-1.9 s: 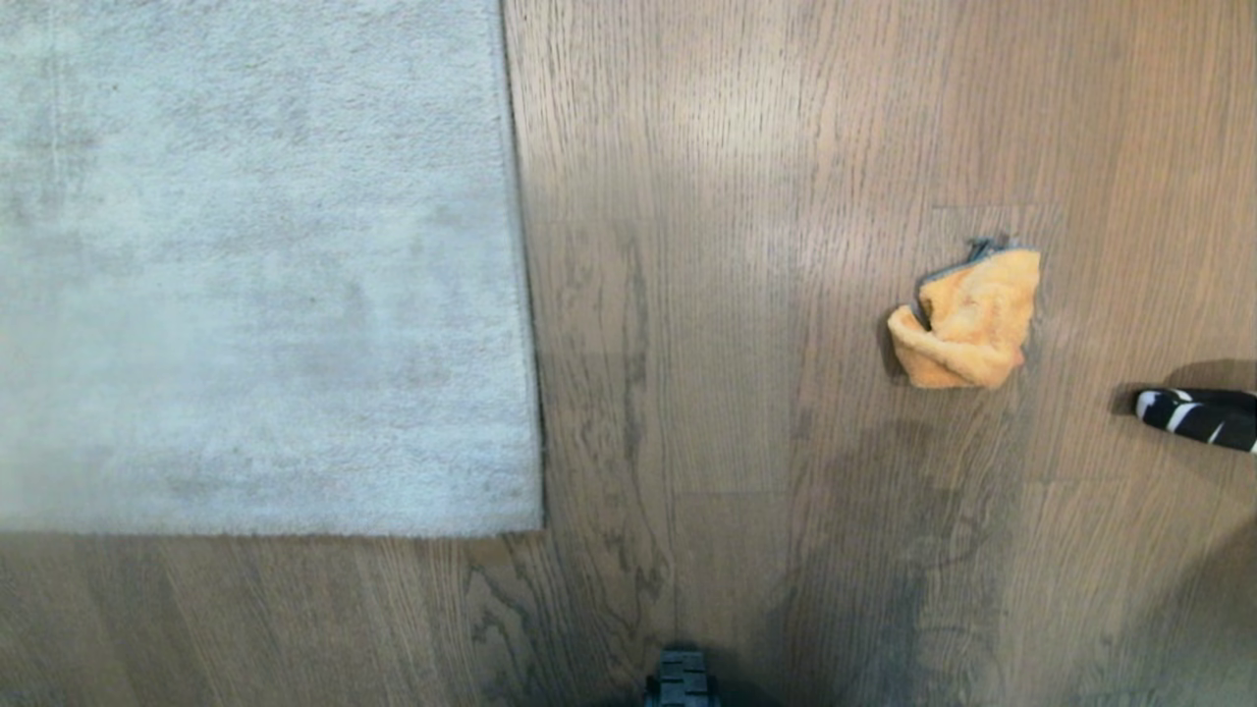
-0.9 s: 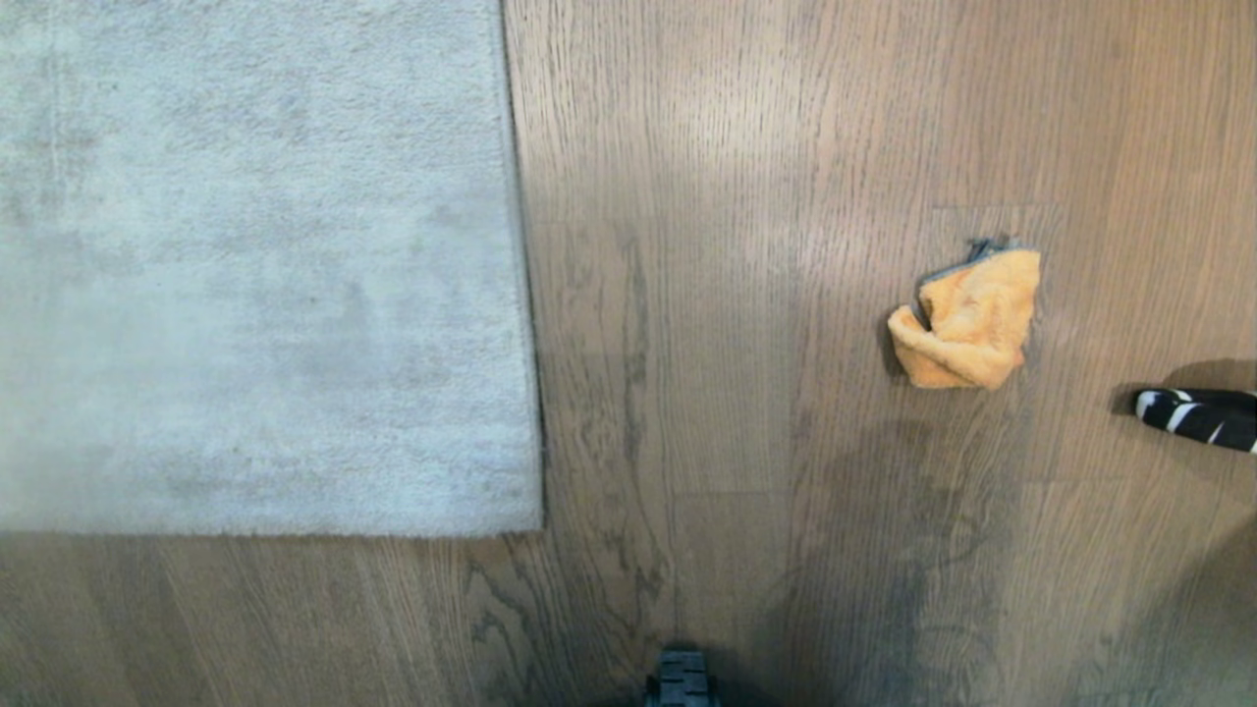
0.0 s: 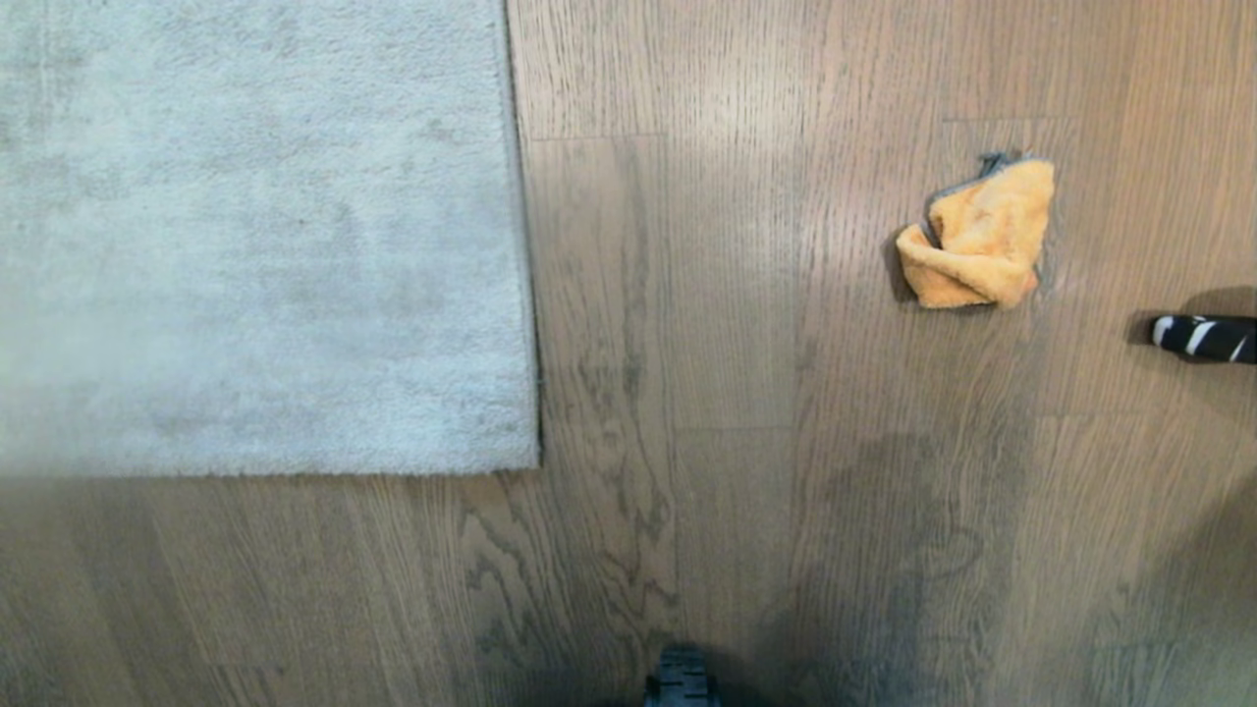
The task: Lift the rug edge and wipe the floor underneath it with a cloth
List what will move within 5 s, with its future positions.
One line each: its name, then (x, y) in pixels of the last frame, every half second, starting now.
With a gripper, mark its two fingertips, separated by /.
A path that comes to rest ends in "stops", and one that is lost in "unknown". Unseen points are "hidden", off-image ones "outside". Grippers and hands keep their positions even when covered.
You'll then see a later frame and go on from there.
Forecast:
robot's left gripper: outside outside outside outside outside (226, 642)/(229, 644) (426, 614)/(428, 616) (529, 548)/(531, 549) (554, 516)/(556, 517) (549, 486)/(569, 494) (520, 444)/(581, 472)

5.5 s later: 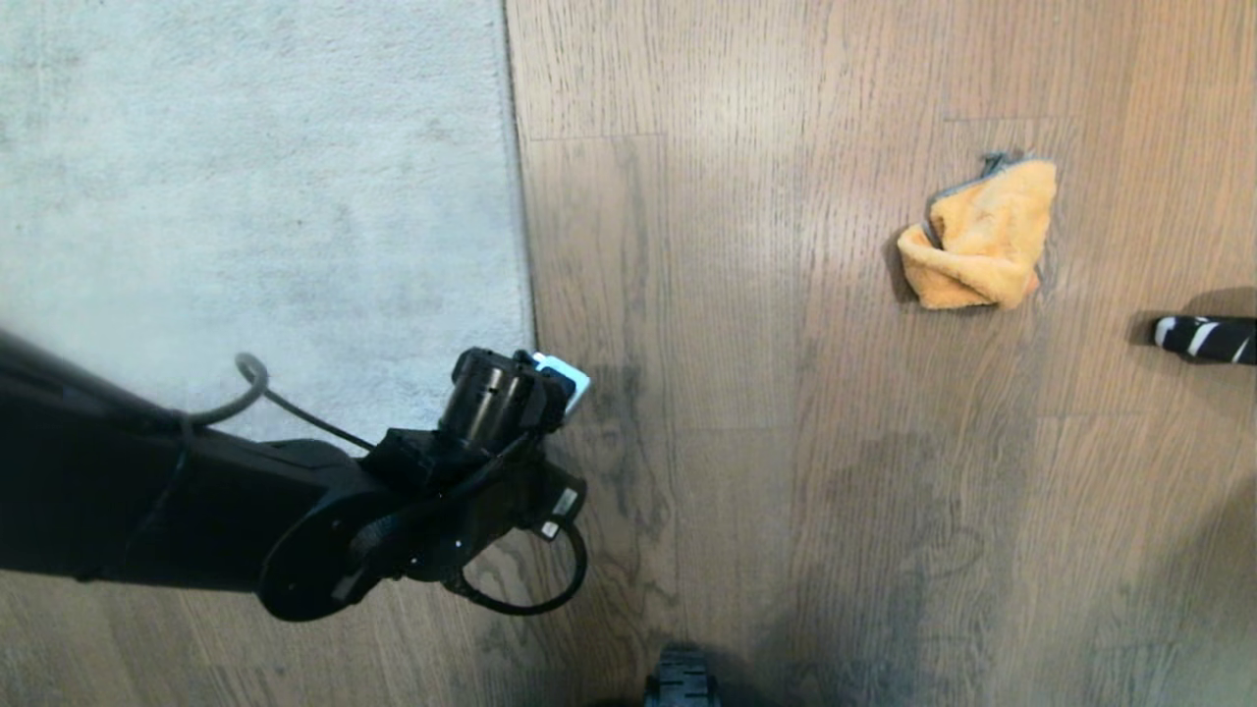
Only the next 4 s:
robot's left gripper: (509, 444)/(585, 490) (500, 456)/(579, 511) (479, 461)/(553, 527) (478, 458)/(545, 527) (490, 425)/(553, 491) (483, 409)/(542, 475) (476, 402)/(531, 471) (470, 400)/(527, 468) (490, 384)/(551, 448)

